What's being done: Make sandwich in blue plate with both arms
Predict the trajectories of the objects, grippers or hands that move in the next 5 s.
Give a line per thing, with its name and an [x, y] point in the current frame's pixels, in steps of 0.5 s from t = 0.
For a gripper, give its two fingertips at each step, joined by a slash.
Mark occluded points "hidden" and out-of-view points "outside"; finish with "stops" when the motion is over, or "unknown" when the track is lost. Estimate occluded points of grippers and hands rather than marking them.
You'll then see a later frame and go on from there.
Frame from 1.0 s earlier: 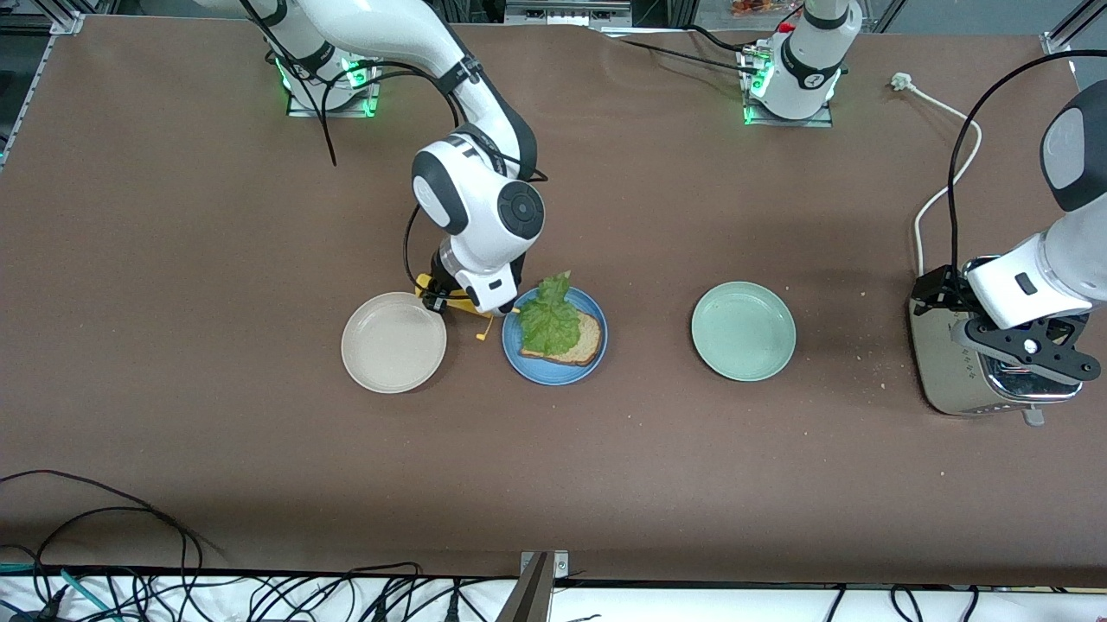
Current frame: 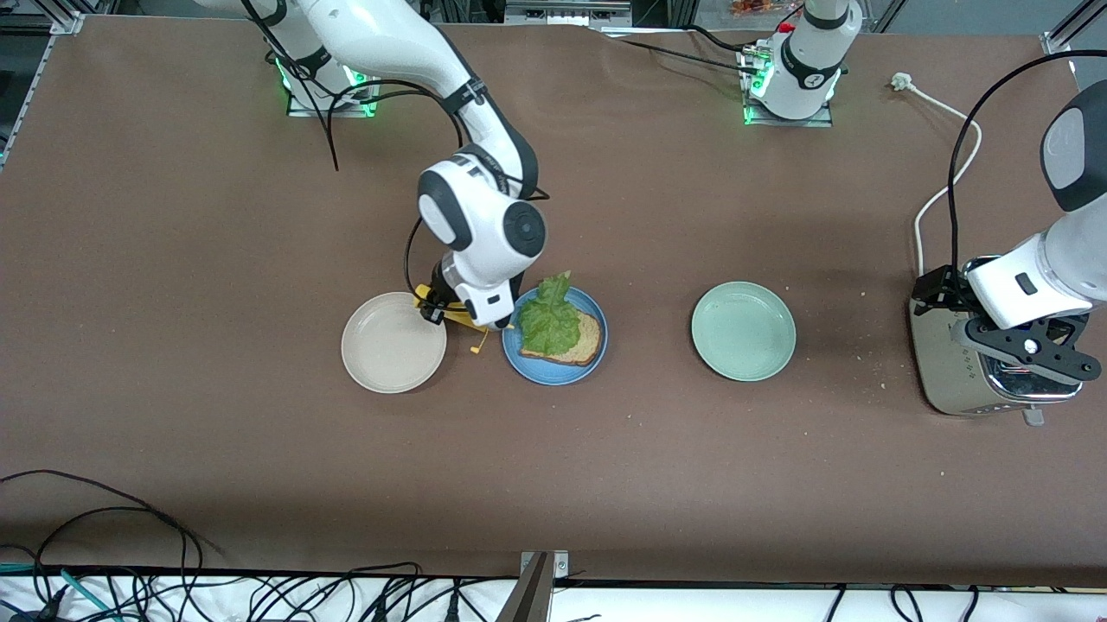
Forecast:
yellow mustard bottle: [451, 311] [440, 321] [392, 330] [320, 333] [290, 329] [307, 333] stops
bread slice: hidden hidden hidden [1046, 326] [1045, 321] [1044, 321] [1045, 321] [1059, 314] [1023, 309] [907, 306] [762, 302]
robot's left gripper: [920, 309]/[988, 334] [920, 308]/[986, 332] [944, 307]/[1009, 327] [1039, 306]/[1102, 313] [1051, 316]/[1098, 320] [1046, 321]/[1066, 321] [1055, 321]/[1060, 321] [1095, 304]/[1101, 305] [1062, 297]/[1067, 298] [931, 284]/[935, 286] [728, 252]/[731, 254]
robot's right gripper: [421, 307]/[426, 295] [399, 313]/[406, 299] [363, 324]/[367, 308] [315, 339]/[313, 323] [297, 338]/[294, 324] [321, 342]/[318, 329] [335, 347]/[333, 339] [326, 367]/[319, 335] [300, 380]/[292, 337] [253, 384]/[248, 339] [203, 373]/[209, 321]

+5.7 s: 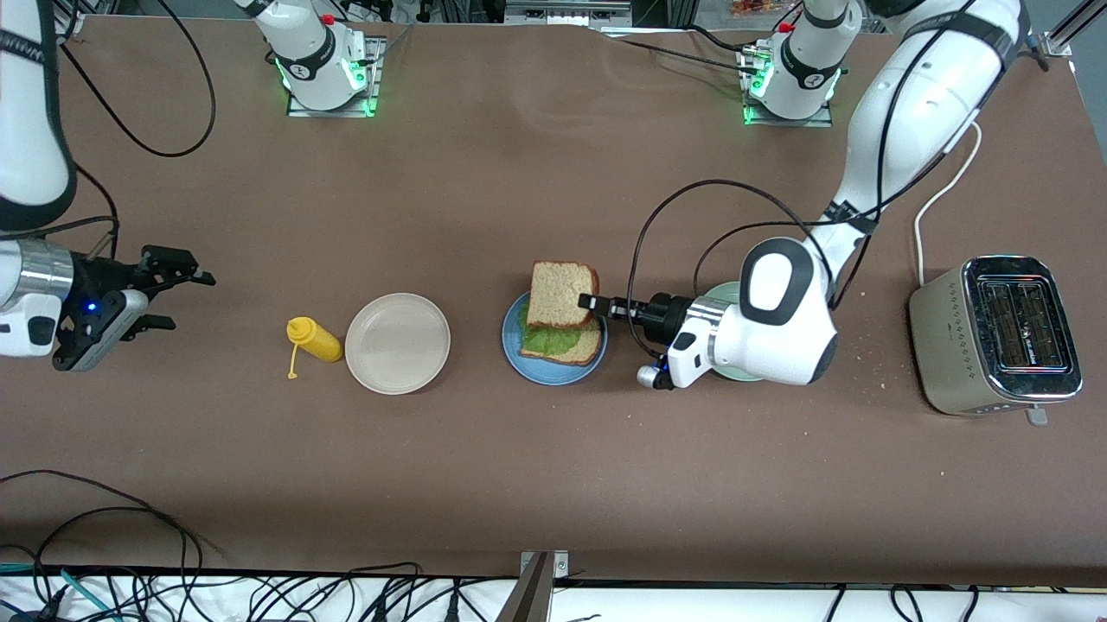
bread slice: [562, 295] [563, 307] [565, 319] [566, 327] stops
robot's left gripper: [582, 296]/[584, 297] [567, 314]/[570, 315] [583, 334]/[596, 337] [608, 339]/[634, 353] [677, 345]/[711, 366] [774, 286]/[833, 304] [857, 243]/[929, 252] [869, 209]/[941, 215] [865, 193]/[936, 199] stops
robot's right gripper: [173, 324]/[209, 282] [154, 293]/[212, 270] [126, 282]/[190, 266] [131, 268]/[196, 255] [121, 267]/[187, 254] [107, 244]/[176, 235] [107, 243]/[176, 236] [104, 242]/[173, 235] [87, 233]/[156, 229] stops

